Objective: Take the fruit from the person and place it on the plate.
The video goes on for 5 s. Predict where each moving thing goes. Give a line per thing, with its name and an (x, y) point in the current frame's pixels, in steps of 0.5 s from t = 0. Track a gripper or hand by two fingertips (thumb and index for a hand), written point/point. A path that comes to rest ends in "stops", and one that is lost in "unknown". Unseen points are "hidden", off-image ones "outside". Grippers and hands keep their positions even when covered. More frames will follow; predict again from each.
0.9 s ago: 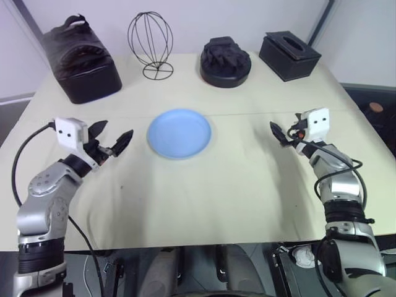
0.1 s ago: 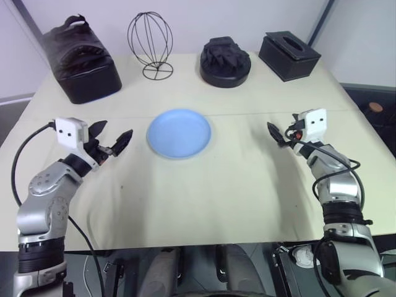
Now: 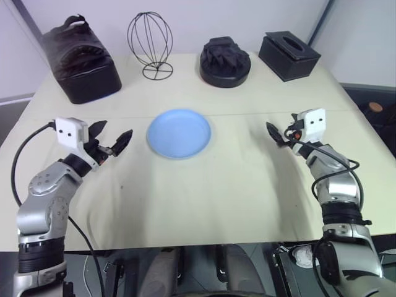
orange fruit: hidden hidden (325, 61) (235, 77) (144, 92) (144, 90) (142, 89) (145, 94) (156, 106) (177, 118) (184, 119)
left gripper: (107, 121)/(132, 129) (106, 120)/(132, 129) (106, 119)/(132, 128) (105, 118)/(131, 128) (103, 118)/(129, 128) (95, 90)/(123, 105) (119, 82)/(148, 99) (130, 87)/(153, 102) (147, 99)/(164, 114) (166, 109)/(181, 124) (161, 100)/(178, 116)
right gripper: (291, 114)/(266, 122) (290, 115)/(265, 122) (289, 116)/(264, 123) (274, 119)/(254, 131) (256, 126)/(241, 143) (250, 121)/(235, 139) (251, 121)/(234, 137) (253, 121)/(235, 136) (254, 123)/(236, 138) (256, 128)/(236, 141) (257, 126)/(237, 139)
human hand: outside outside (308, 63)/(311, 53) (223, 70)/(230, 72) (138, 75)/(148, 90) (137, 73)/(148, 89) (135, 71)/(147, 88) (156, 79)/(166, 92) (213, 78)/(218, 84) outside (384, 124)/(388, 125)

